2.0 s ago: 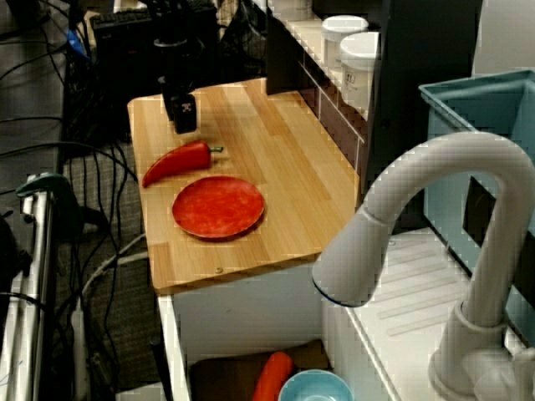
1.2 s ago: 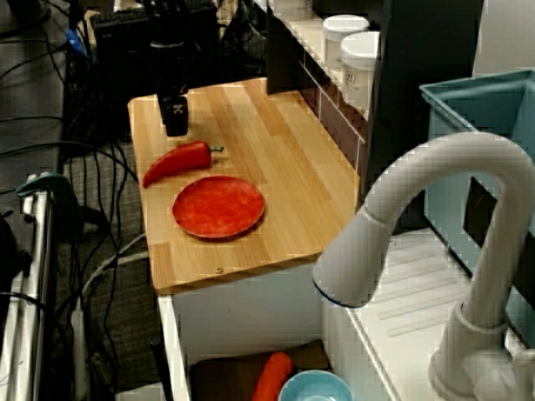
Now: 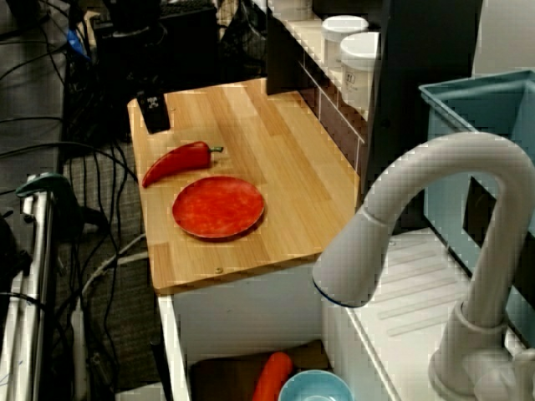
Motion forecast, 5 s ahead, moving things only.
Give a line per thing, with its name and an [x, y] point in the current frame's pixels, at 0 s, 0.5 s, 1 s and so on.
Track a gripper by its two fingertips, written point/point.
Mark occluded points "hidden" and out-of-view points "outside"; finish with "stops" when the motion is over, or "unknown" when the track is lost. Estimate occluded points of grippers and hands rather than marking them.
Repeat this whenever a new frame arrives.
red chili pepper: [181, 161] [181, 161] [181, 161] [178, 155] [175, 149] [173, 143] [184, 160] [196, 181] [200, 189] [204, 197] [205, 198]
black robot gripper: [159, 130]/[155, 116] [167, 150]/[163, 133] [184, 164]/[179, 145] [181, 160]/[176, 144] [177, 157]/[174, 142] [174, 154]/[171, 140] [184, 173]/[181, 158] [196, 193]/[193, 177] [199, 198]/[195, 182] [192, 174]/[188, 157] [188, 160]/[184, 143]

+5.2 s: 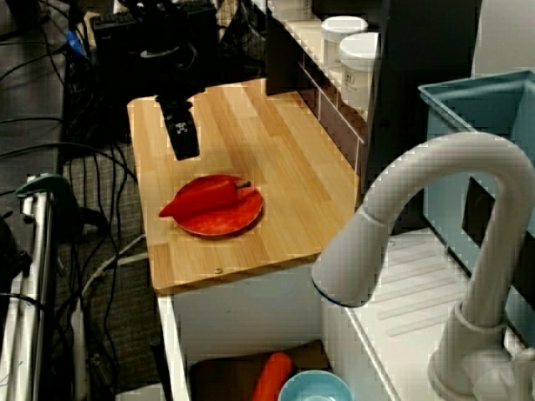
red chili pepper: [205, 198] [205, 198] [205, 198] [208, 192] [209, 183] [211, 180] [213, 177] stops
red plate: [217, 205] [217, 205] [217, 205] [220, 200] [222, 191] [223, 187] [224, 184] stops
black robot gripper: [188, 157]/[184, 140] [201, 172]/[196, 154] [214, 181]/[206, 166] [221, 179]/[212, 165] [222, 172]/[212, 159] [217, 151]/[208, 138] [213, 130]/[203, 117] [207, 116]/[197, 103] [195, 127]/[189, 112] [189, 138]/[184, 122] [206, 160]/[200, 143]

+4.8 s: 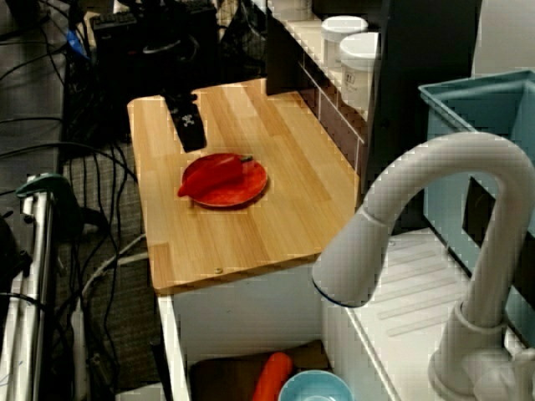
red chili pepper: [215, 175] [216, 176] [217, 176] [209, 158] [194, 128] [196, 106] [200, 99] [204, 104] [212, 113] [221, 121] [221, 121]
black robot gripper: [196, 150]/[191, 133] [223, 177]/[214, 158] [231, 187]/[223, 168] [223, 170]/[217, 154] [208, 140]/[203, 126] [210, 116]/[205, 104] [213, 109]/[207, 98] [213, 109]/[205, 97] [209, 112]/[200, 100] [202, 115]/[192, 103] [188, 111]/[181, 99]

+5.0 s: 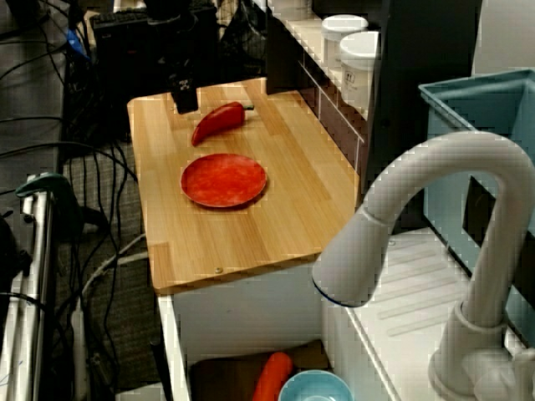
red chili pepper: [221, 121] [221, 121] [221, 121] [221, 121] [221, 121] [221, 121] [221, 121] [221, 122] [213, 112] [203, 104] [200, 109]
black robot gripper: [188, 111]/[181, 99] [169, 126]/[168, 110] [166, 133]/[172, 115] [177, 117]/[181, 100] [191, 97]/[189, 83] [207, 106]/[198, 94] [222, 115]/[207, 105] [232, 130]/[217, 115] [224, 120]/[212, 106] [214, 111]/[203, 98] [211, 117]/[201, 103]

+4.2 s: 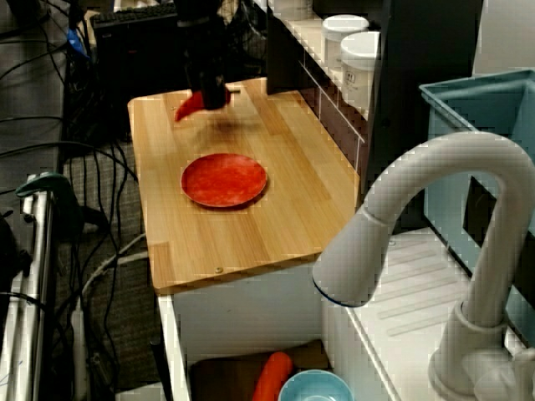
red chili pepper: [205, 101] [202, 106] [199, 110] [196, 115] [205, 147] [215, 178] stops
black robot gripper: [216, 108]/[204, 95] [213, 113]/[202, 100] [209, 119]/[200, 105] [206, 124]/[198, 110] [214, 158]/[207, 142] [224, 190]/[217, 173] [226, 185]/[218, 169] [223, 178]/[216, 160] [214, 156]/[208, 139] [205, 145]/[211, 127] [204, 150]/[221, 133]

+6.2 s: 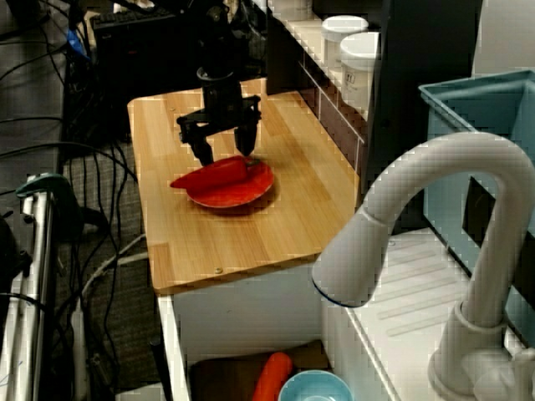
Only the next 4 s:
red chili pepper: [214, 175] [213, 179] [211, 184] [207, 190] [201, 196] [198, 197] [197, 192] stops
red plate: [230, 185] [229, 188] [229, 192] [224, 197] [220, 202] [218, 206] stops
black robot gripper: [207, 165]/[246, 155] [206, 170]/[246, 162] [205, 176]/[246, 168] [201, 183]/[244, 175] [196, 188]/[240, 179] [191, 186]/[234, 177] [187, 169]/[227, 159] [189, 167]/[222, 152] [183, 169]/[200, 150]

